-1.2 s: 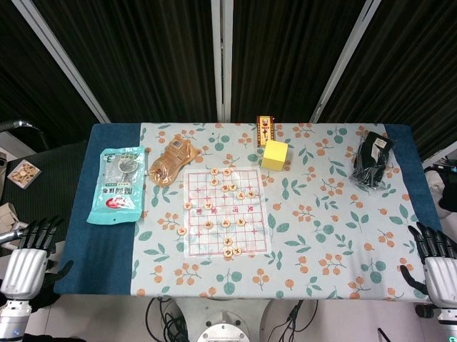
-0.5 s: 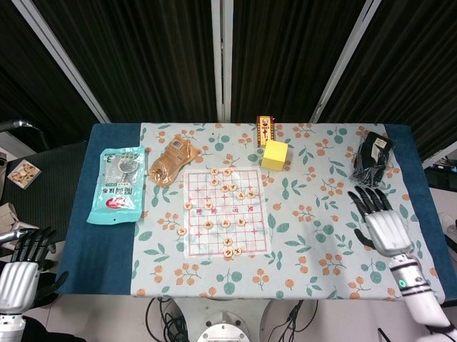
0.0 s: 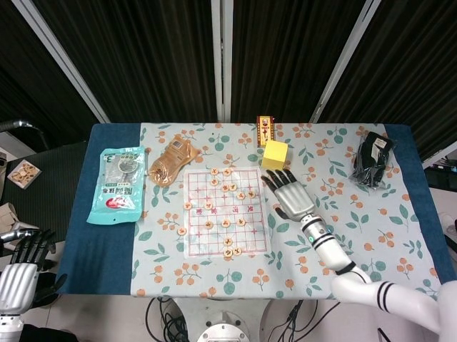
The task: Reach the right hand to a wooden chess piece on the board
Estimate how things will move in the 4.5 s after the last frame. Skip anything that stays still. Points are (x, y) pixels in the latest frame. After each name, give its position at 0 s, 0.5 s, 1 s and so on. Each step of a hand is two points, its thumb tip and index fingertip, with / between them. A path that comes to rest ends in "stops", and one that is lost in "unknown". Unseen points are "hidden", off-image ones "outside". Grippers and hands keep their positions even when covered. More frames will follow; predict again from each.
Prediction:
left robot hand: (65, 275)/(54, 232) (64, 275)/(52, 232) (60, 274)/(47, 232) (56, 278)/(41, 235) (56, 279)/(39, 237) (55, 279)/(37, 237) (53, 279)/(35, 237) (52, 279)/(32, 238) (53, 275)/(34, 234) (55, 271)/(39, 229)
right robot hand: (277, 209)/(262, 177) (259, 202)/(249, 182) (254, 202)/(245, 185) (253, 200)/(248, 190) (254, 199)/(249, 189) (254, 198)/(249, 189) (251, 197)/(245, 189) (245, 199)/(237, 184) (275, 210)/(268, 182) (316, 222)/(313, 186)

